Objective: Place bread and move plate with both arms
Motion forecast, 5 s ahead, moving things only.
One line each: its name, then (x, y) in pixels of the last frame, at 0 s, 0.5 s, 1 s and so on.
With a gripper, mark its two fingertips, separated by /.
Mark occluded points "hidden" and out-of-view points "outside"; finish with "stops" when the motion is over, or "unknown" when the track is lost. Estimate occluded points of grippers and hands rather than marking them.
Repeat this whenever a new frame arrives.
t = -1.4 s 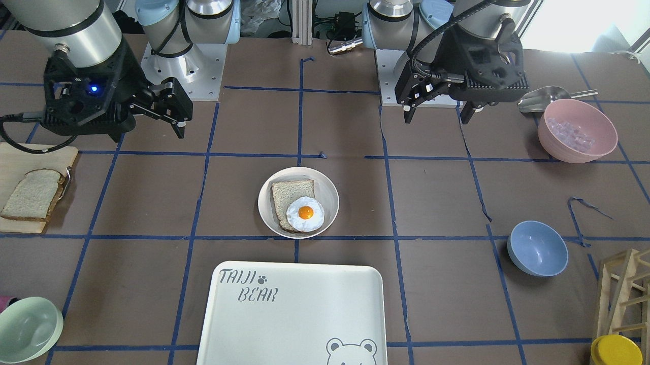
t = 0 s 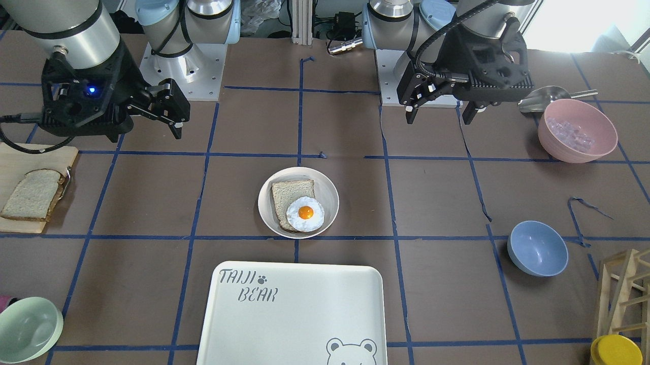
robot's right gripper: (176, 134)/(119, 137) (178, 134)/(120, 137) (177, 134)/(120, 137) (178, 134)/(121, 137) (175, 135)/(117, 137) (172, 135)/(115, 138) (173, 136)/(116, 139) (173, 136)/(116, 138) (170, 137)/(112, 138) (123, 148)/(67, 144) (54, 183)/(5, 179)

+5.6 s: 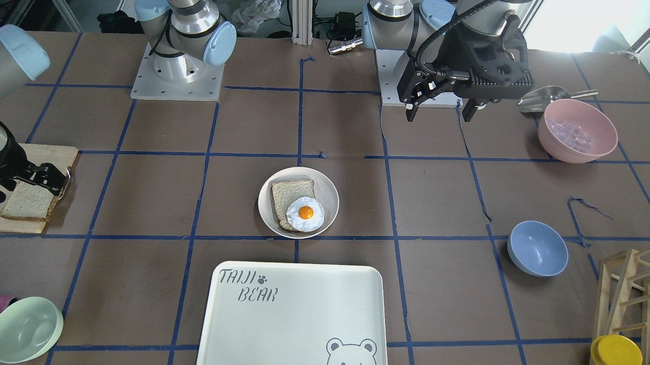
brown-crusted bread slice: (34, 195) (32, 195) (31, 195) (29, 196) (21, 195) (11, 194) (26, 192) (131, 189) (236, 186) (265, 192) (286, 199)
robot's right gripper: (66, 188)/(31, 183) (69, 188)/(44, 185) (64, 188)/(48, 186) (55, 185)/(51, 185) (48, 181)/(47, 181) (35, 174)/(34, 174) (21, 167)/(20, 166) (155, 160)/(154, 160) (265, 157)/(265, 157) (300, 169)/(299, 169) (303, 177)/(302, 177)

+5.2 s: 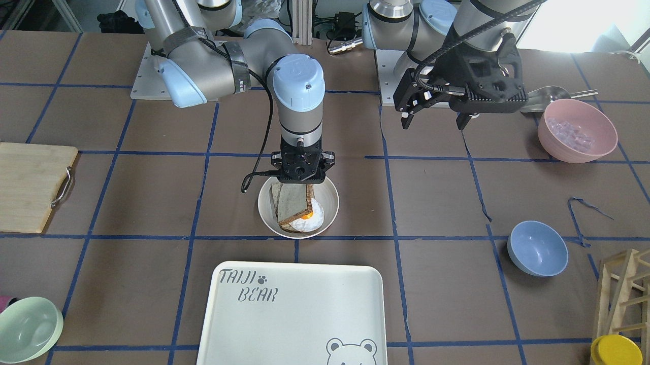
brown-crusted bread slice: (295, 202) (300, 199) (304, 198) (304, 198) (304, 198) (307, 198) (308, 199) (302, 208) (306, 257) (309, 286) (312, 300)
round white plate: (299, 203) (299, 203) (299, 203) (299, 203) (299, 203) (301, 203) (301, 204) (292, 215) (293, 266) (295, 294) (298, 307)
pale bread slice: (294, 203) (294, 203) (294, 203) (294, 203) (294, 203) (296, 203) (297, 206) (287, 218) (287, 270) (289, 299) (292, 313)
fried egg: (306, 214) (306, 214) (306, 214) (306, 214) (306, 214) (308, 214) (309, 217) (302, 227) (308, 281) (313, 311) (316, 325)
robot's left gripper: (456, 125)/(406, 125) (460, 126)/(410, 127) (452, 139)/(404, 140) (408, 184)/(369, 185) (377, 201)/(343, 202) (363, 201)/(333, 201) (348, 202)/(341, 202) (333, 205)/(331, 205) (338, 242)/(337, 242) (338, 296)/(336, 297) (353, 306)/(346, 309)
robot's right gripper: (306, 178)/(301, 178) (322, 182)/(288, 183) (258, 194)/(212, 198) (188, 152)/(135, 162) (182, 135)/(128, 144) (180, 139)/(125, 144) (178, 141)/(123, 145) stops

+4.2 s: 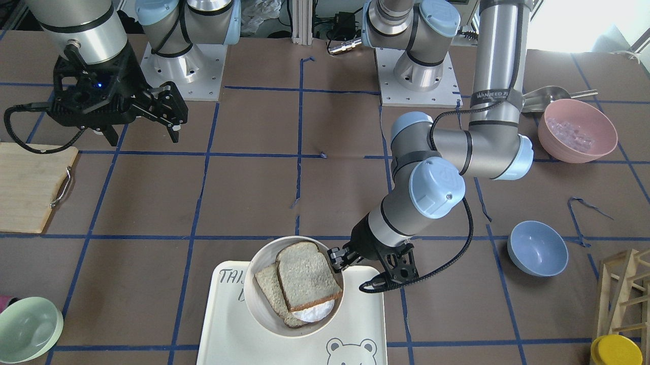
brown-crusted bread slice: (308, 277) (310, 291) (313, 306) (315, 319) stops
round white plate: (294, 286) (296, 299) (299, 313) (302, 324) stops
pale bread slice: (287, 291) (290, 305) (293, 318) (296, 331) stops
fried egg: (311, 302) (314, 317) (317, 331) (320, 344) stops
robot's left gripper: (338, 266)/(337, 266) (339, 305)/(338, 306) (364, 295)/(349, 300) (401, 207)/(359, 215) (434, 129)/(386, 132) (447, 120)/(397, 121) stops

